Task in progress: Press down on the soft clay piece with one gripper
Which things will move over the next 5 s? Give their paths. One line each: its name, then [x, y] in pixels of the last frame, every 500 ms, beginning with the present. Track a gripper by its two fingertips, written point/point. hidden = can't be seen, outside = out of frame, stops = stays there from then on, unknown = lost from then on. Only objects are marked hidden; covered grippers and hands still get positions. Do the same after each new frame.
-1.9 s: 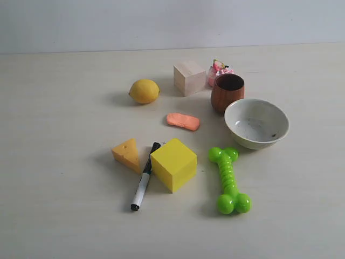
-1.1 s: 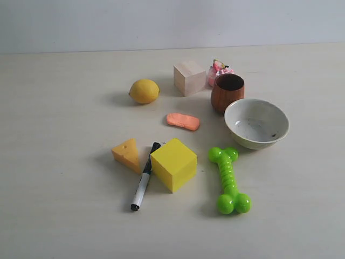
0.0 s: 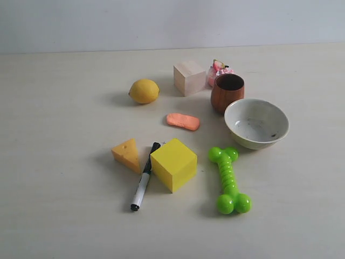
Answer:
robot's left gripper: outside [65, 17]/[66, 17] [117, 50]/[117, 51] [184, 83]/[184, 83] [197, 105]/[197, 105] [191, 112]/[191, 113] [194, 110]/[194, 111] [186, 113]/[186, 113] [184, 121]/[184, 121] [182, 127]/[183, 127] [182, 129]/[182, 129]

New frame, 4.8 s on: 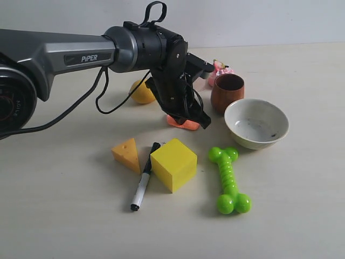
robot's left gripper: [182, 129]/[182, 129] [182, 129]/[182, 129] [182, 130]/[182, 131] [181, 131]/[182, 131] [182, 127]/[182, 127] [182, 124]/[182, 124] [175, 118]/[182, 124] [180, 98]/[181, 98] [174, 75]/[174, 76] [125, 51]/[125, 51] outside

